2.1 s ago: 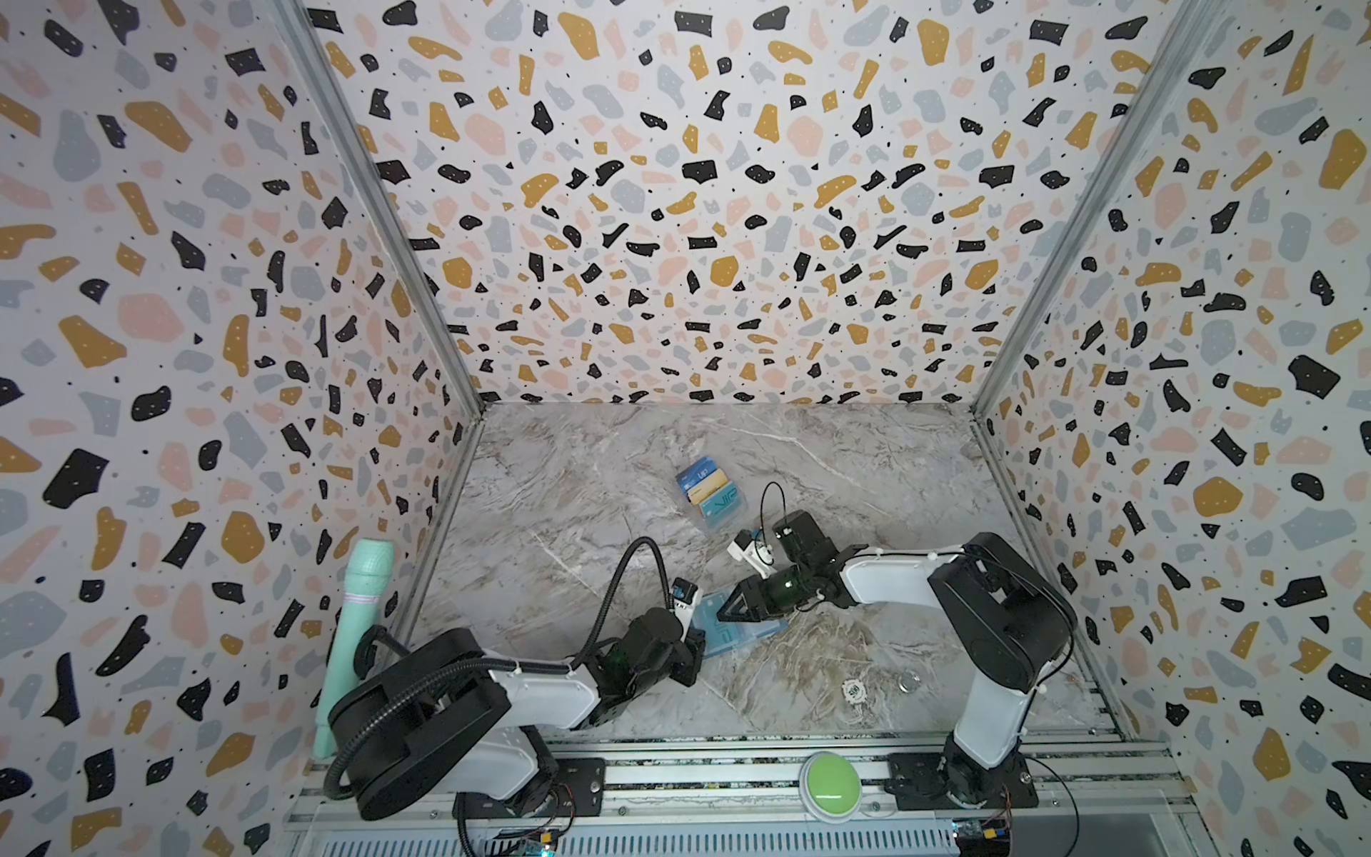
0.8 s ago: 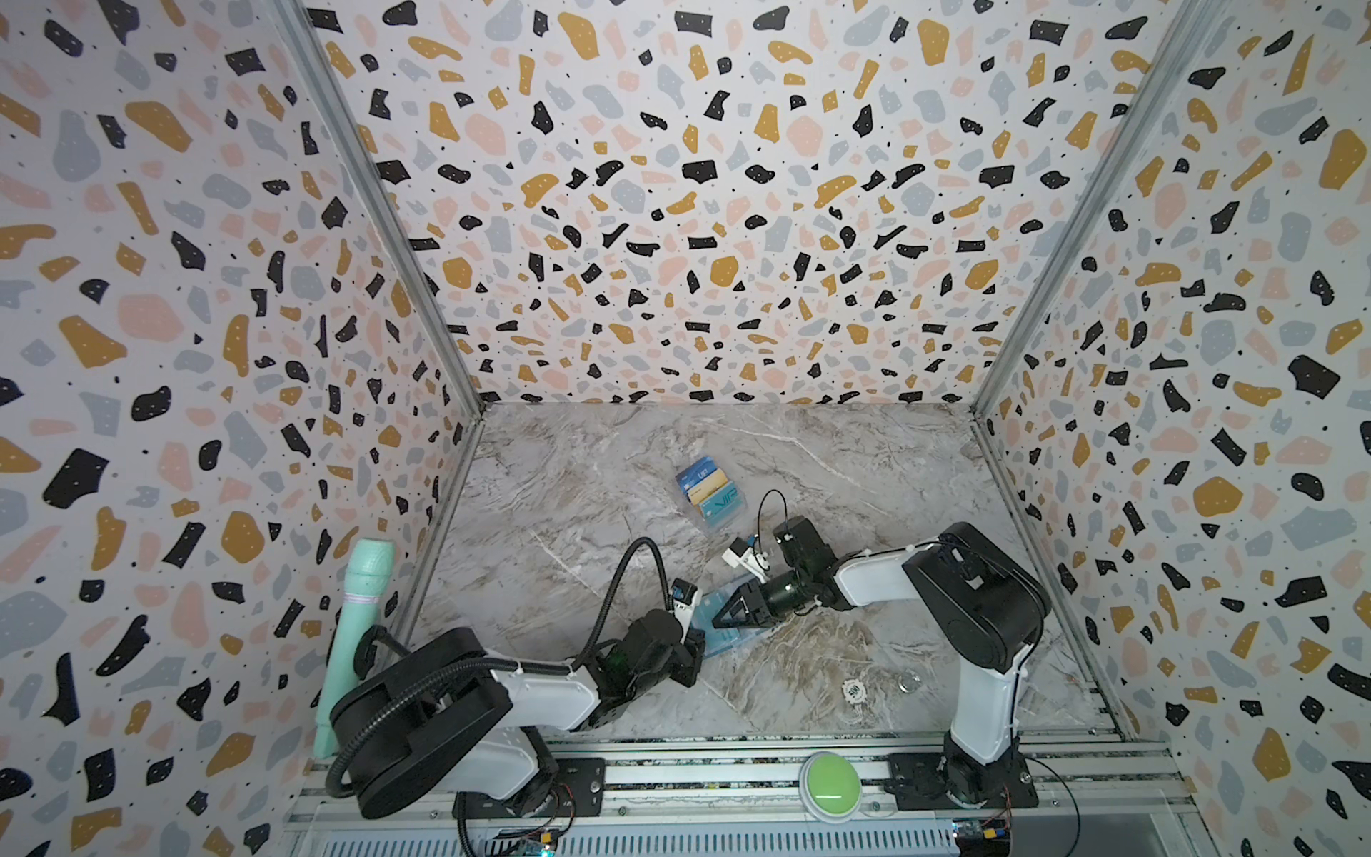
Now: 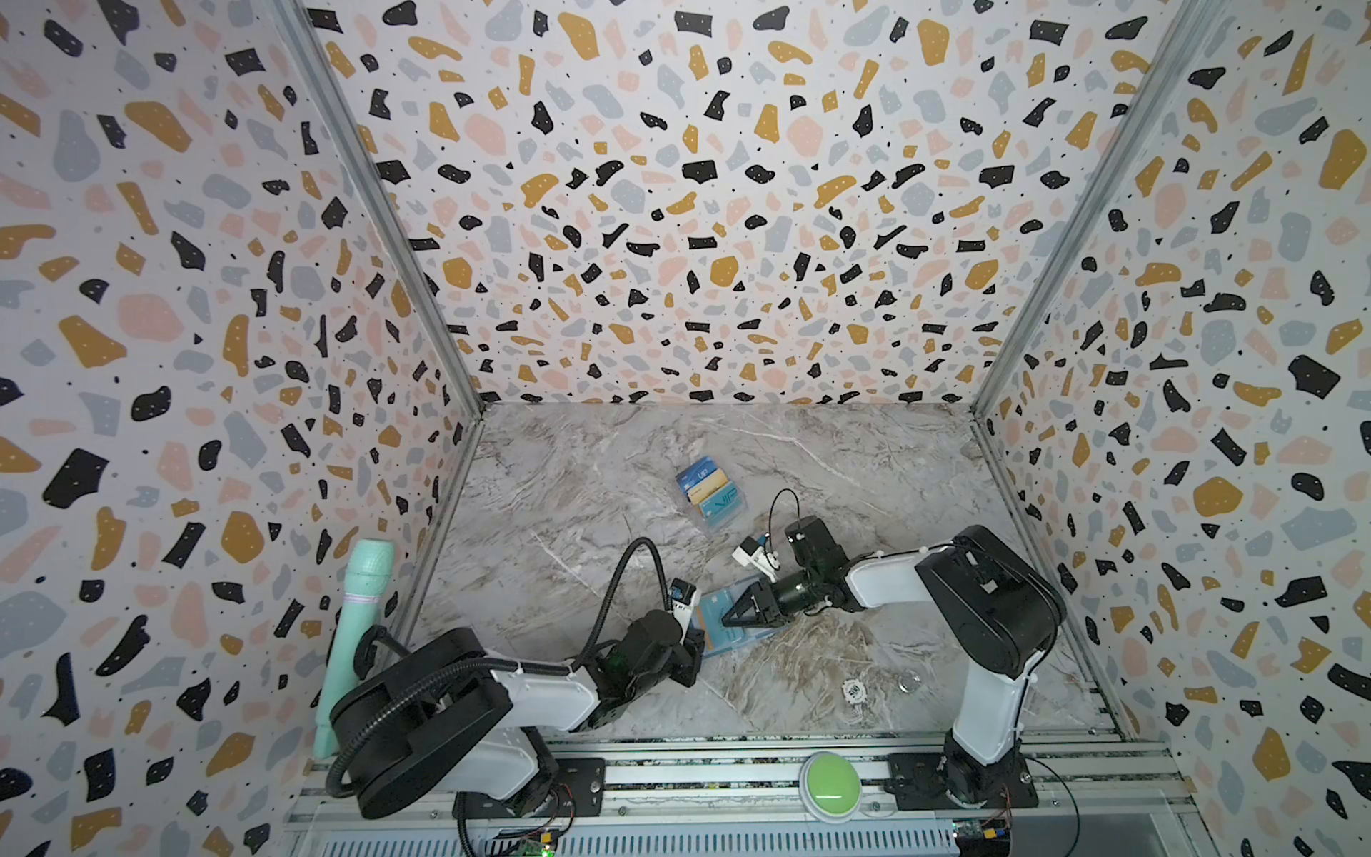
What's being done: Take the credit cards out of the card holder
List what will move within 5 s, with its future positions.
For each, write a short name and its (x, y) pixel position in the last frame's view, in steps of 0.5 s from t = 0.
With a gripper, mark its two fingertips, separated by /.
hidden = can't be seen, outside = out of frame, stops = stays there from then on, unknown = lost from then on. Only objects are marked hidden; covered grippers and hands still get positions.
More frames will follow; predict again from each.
teal credit card: (718, 619) (719, 618) (719, 617) (718, 617) (718, 617) (718, 617) (719, 615) (723, 612) (730, 607) (741, 603) (754, 587)
robot's left gripper: (700, 634)/(700, 634) (699, 633)/(699, 633) (695, 620)/(695, 620) (702, 619)/(702, 619) (704, 623)/(704, 623) (699, 627)/(699, 627) (699, 626)/(699, 626) (698, 626)/(698, 627) (695, 628)/(696, 628) (692, 617)/(696, 619) (697, 569)/(717, 581)
robot's right gripper: (725, 618)/(731, 620) (728, 616)/(733, 618) (724, 615)/(729, 617) (723, 620)/(727, 622) (722, 620)/(726, 621) (723, 619)/(726, 620) (727, 613)/(729, 614) (732, 611)/(734, 612) (741, 609)/(741, 609) (751, 605)/(751, 605) (763, 589)/(764, 589)

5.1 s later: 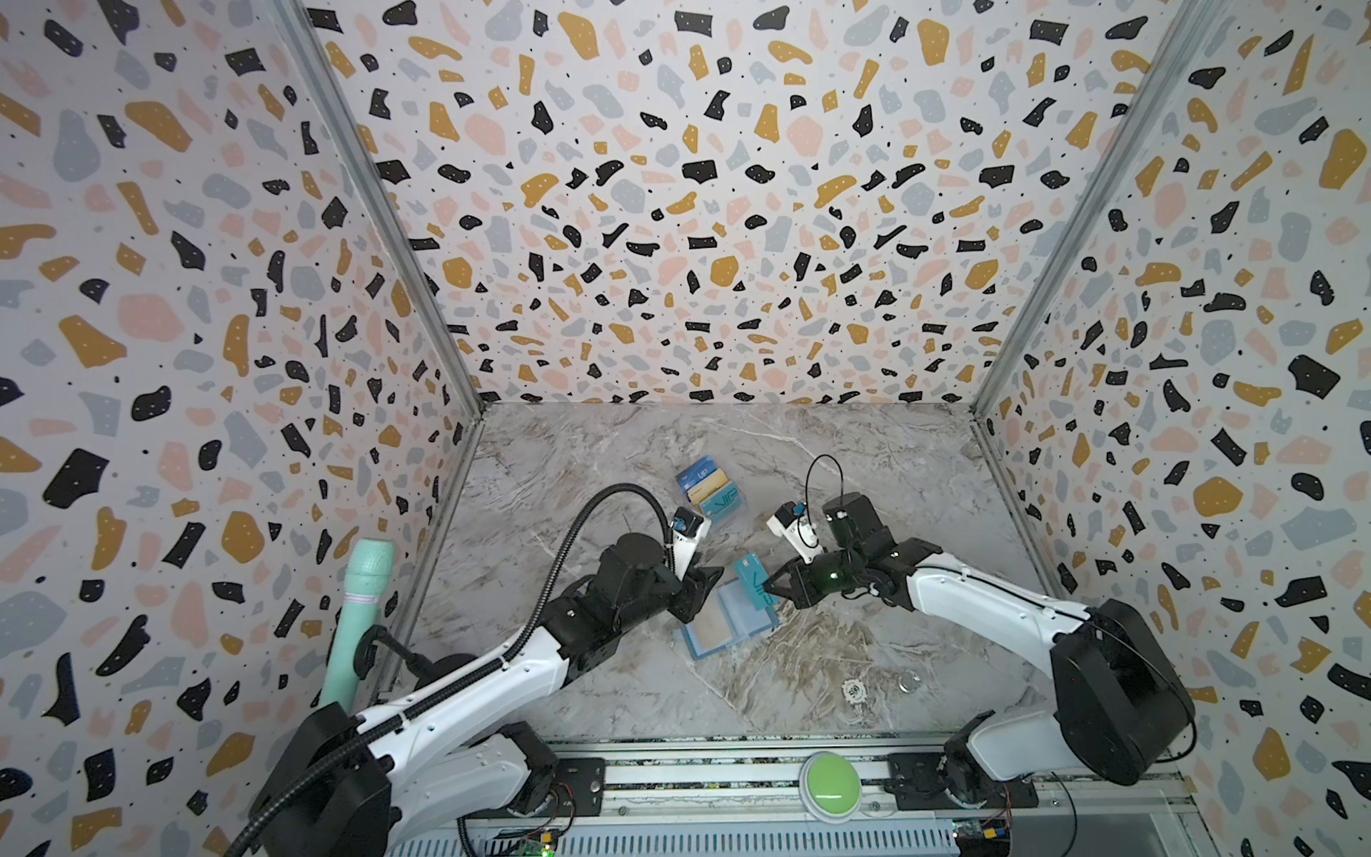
teal credit card: (756, 583) (754, 596) (751, 610) (752, 598) (756, 571) (760, 543) (760, 536) (760, 537) (761, 546) (764, 566) (754, 583)
robot's left gripper: (701, 558)/(721, 572) (731, 555)/(744, 572) (737, 580)/(745, 596) (746, 607)/(746, 608) (748, 563)/(748, 563) (745, 531)/(746, 531) (741, 529)/(741, 529) (741, 529)/(741, 529) (736, 534)/(743, 544) (728, 513)/(743, 537) (735, 564)/(741, 585)
robot's right gripper: (764, 586)/(765, 585) (767, 596)/(767, 596) (764, 616)/(764, 615) (760, 621)/(760, 620) (767, 617)/(783, 575) (774, 585)/(778, 563) (775, 561)/(775, 550) (780, 551)/(780, 548) (787, 549)/(787, 549) (788, 576)/(788, 576) (773, 586)/(773, 586)

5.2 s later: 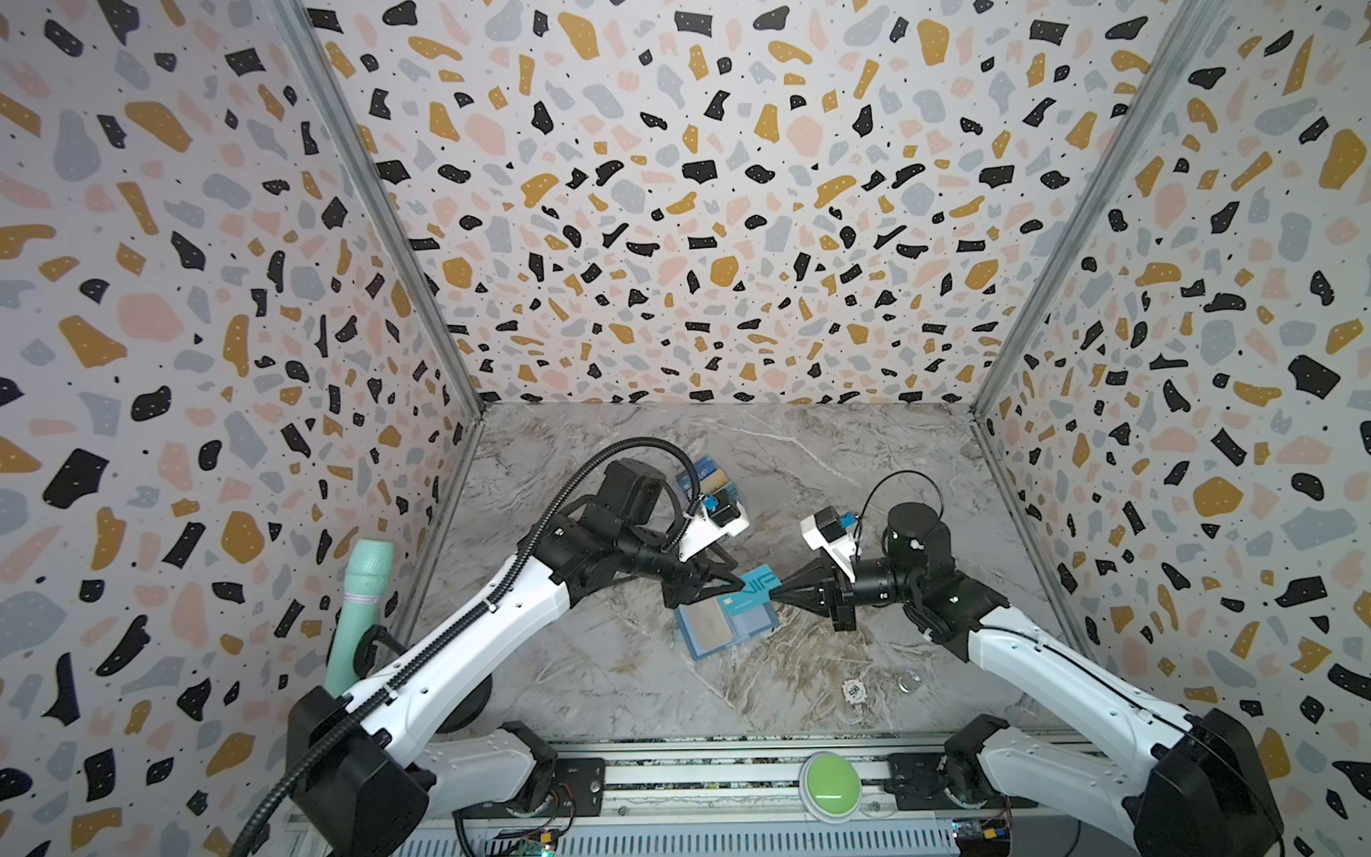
teal credit card: (748, 589) (745, 589) (735, 554) (717, 496) (705, 467) (708, 466) (714, 485) (716, 491) stops
robot's left gripper: (737, 568)/(742, 586) (741, 583)/(742, 586) (742, 578)/(742, 578) (708, 493)/(708, 493) (700, 463)/(700, 463) (715, 465)/(715, 465) (717, 484)/(717, 484) (716, 482)/(716, 482) (717, 488)/(717, 488) stops
robot's right gripper: (770, 595)/(770, 595) (768, 594)/(768, 593) (767, 598)/(768, 575) (784, 575)/(807, 543) (802, 557)/(836, 533) stops

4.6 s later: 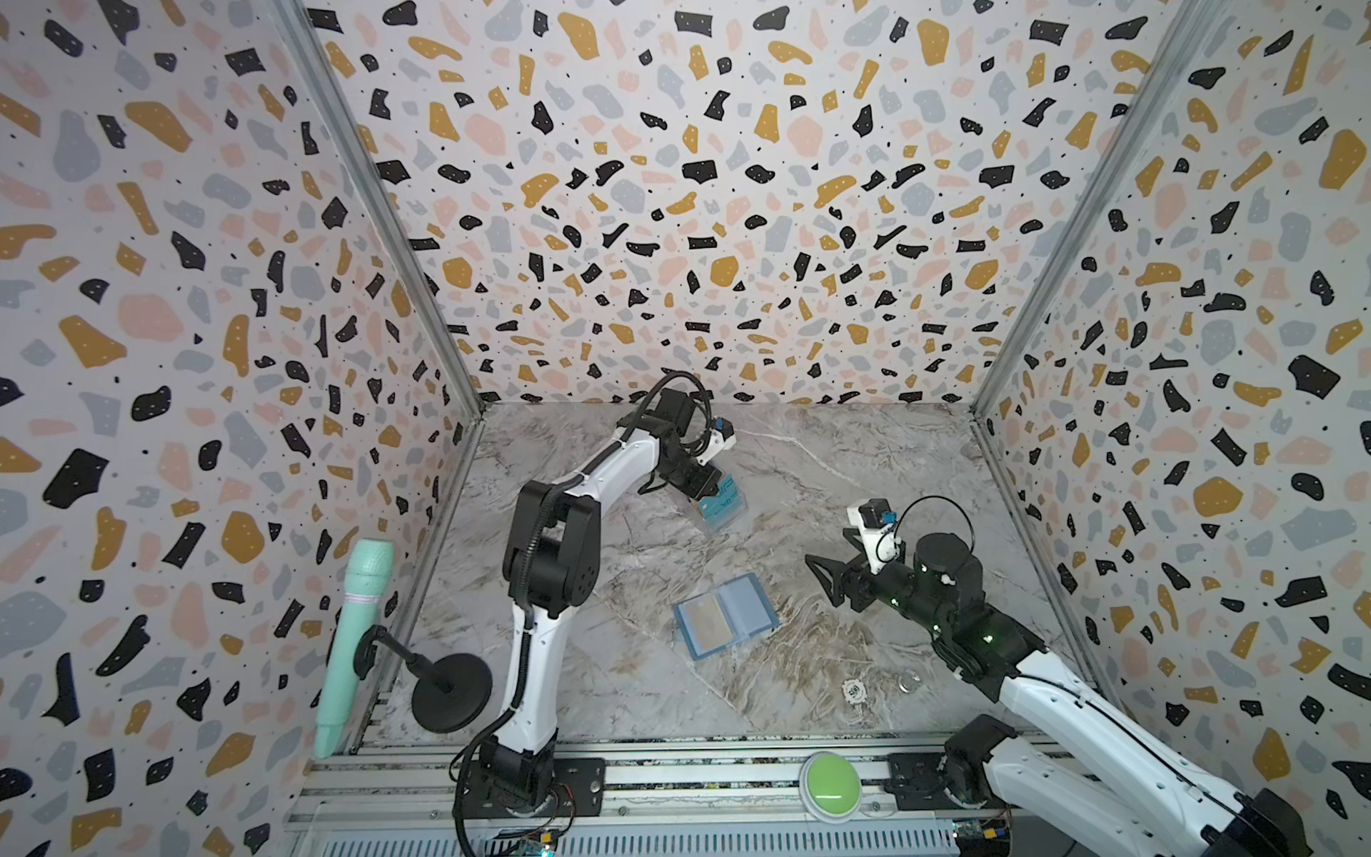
robot's left gripper: (720, 493)/(720, 493) (720, 498)/(720, 499) (719, 498)/(720, 499) (719, 498)/(722, 500) (714, 472)/(717, 474) (696, 484)/(705, 489) (691, 589)/(697, 592) (696, 604)/(699, 605) (678, 621)/(678, 621) (663, 637)/(663, 637) (664, 637)/(664, 637)
robot's right gripper: (808, 557)/(843, 534) (808, 557)/(843, 534) (808, 557)/(843, 534) (808, 557)/(844, 535) (808, 558)/(844, 535) (800, 565)/(834, 545) (782, 569)/(814, 551) (762, 572)/(795, 553) (748, 579)/(781, 559) (708, 607)/(742, 579) (701, 641)/(731, 607)

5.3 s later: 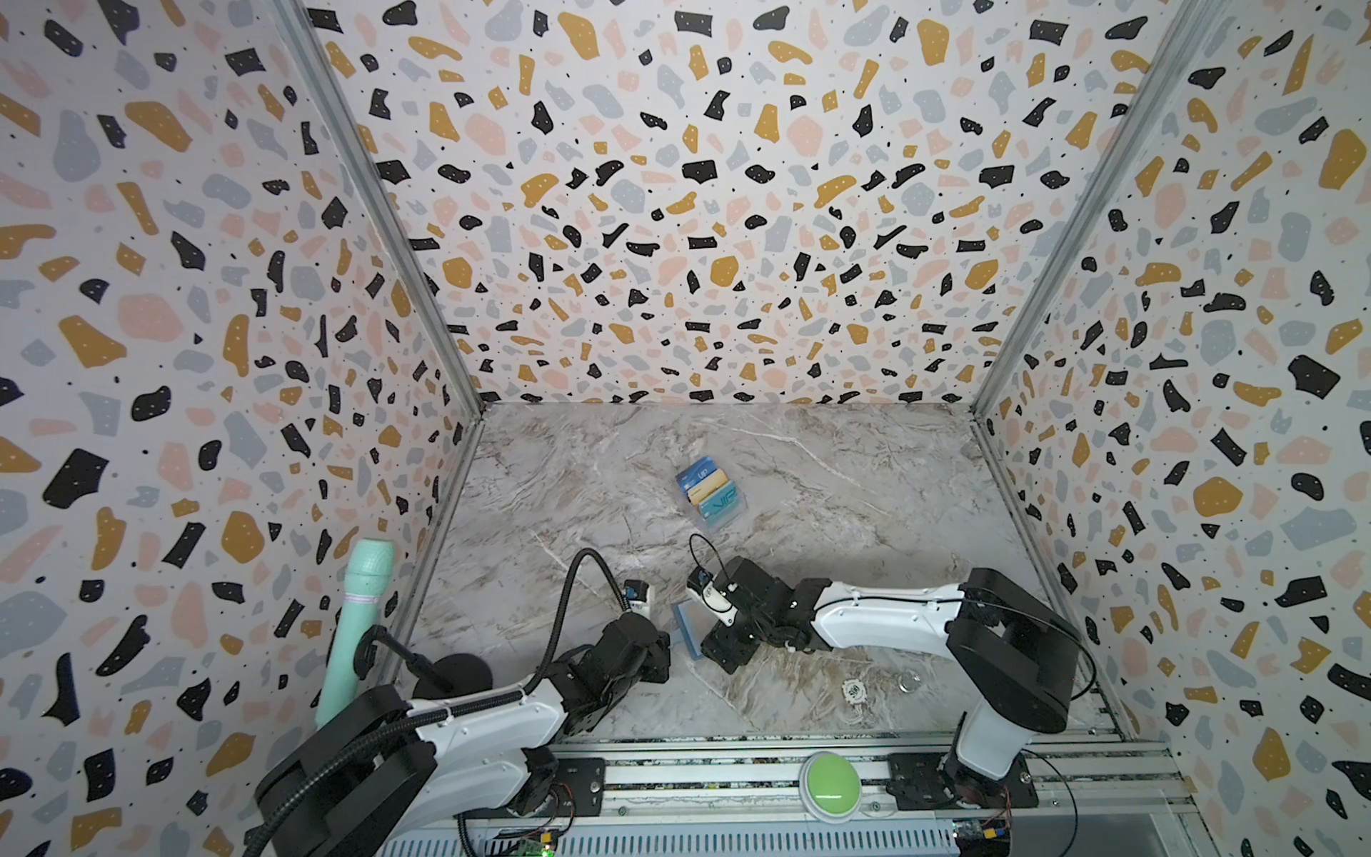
robot's right gripper: (701, 649)/(729, 614) (699, 643)/(727, 610) (703, 637)/(727, 609) (710, 626)/(728, 607) (722, 617)/(738, 601) (705, 632)/(730, 602) (702, 654)/(725, 620) (703, 645)/(724, 616) stops

